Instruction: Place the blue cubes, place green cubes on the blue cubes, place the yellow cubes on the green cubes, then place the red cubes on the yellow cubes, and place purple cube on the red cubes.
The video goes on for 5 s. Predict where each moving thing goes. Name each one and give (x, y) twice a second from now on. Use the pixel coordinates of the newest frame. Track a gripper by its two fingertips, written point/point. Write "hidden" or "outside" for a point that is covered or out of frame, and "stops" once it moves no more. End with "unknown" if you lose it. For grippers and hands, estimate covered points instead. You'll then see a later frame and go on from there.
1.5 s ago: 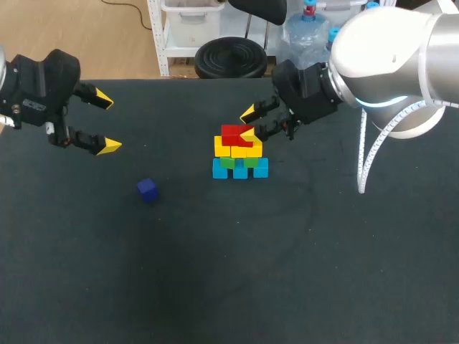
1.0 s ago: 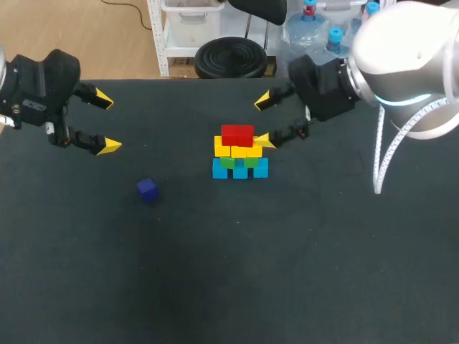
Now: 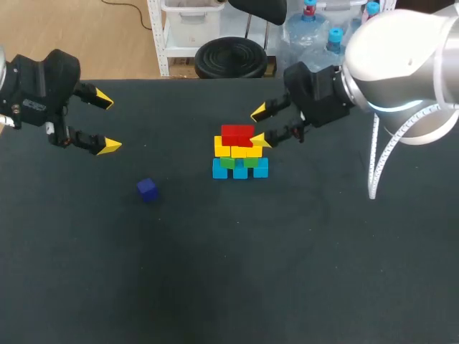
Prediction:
robot's left gripper: (109, 106)/(116, 144) (109, 106)/(116, 144) (109, 106)/(116, 144) (109, 106)/(116, 144) (109, 106)/(116, 144) (109, 106)/(116, 144) (109, 106)/(116, 144) (110, 115)/(112, 156) (122, 136)/(125, 176) (136, 155)/(119, 196) (153, 166)/(123, 199)
robot's right gripper: (254, 141)/(255, 119) (252, 138)/(253, 120) (252, 136)/(253, 119) (253, 135)/(253, 118) (272, 138)/(273, 109) (330, 140)/(332, 106) (369, 151)/(372, 114) stops

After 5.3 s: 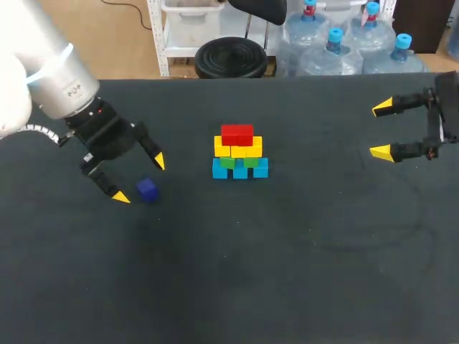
purple cube: (148, 190) (148, 190) (148, 190) (148, 190) (150, 156) (154, 114) (161, 87) (174, 84) (187, 82) (204, 87) (219, 93)
robot's left gripper: (161, 169)/(129, 199) (162, 172)/(132, 196) (161, 179)/(134, 199) (155, 183)/(139, 193) (155, 166)/(146, 175) (150, 114)/(146, 125) (161, 69)/(163, 80) (171, 69)/(176, 82) (183, 71)/(188, 84) (205, 80)/(207, 93) (217, 83)/(218, 95)

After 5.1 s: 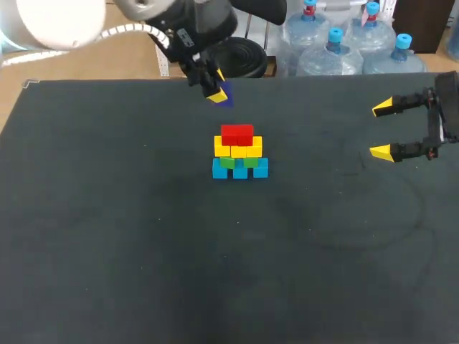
purple cube: (222, 94) (230, 101) (237, 108) (238, 115) (239, 120) stops
robot's left gripper: (220, 85)/(221, 97) (227, 93)/(228, 105) (235, 100)/(236, 111) (236, 108)/(236, 119) (237, 113)/(237, 124) stops

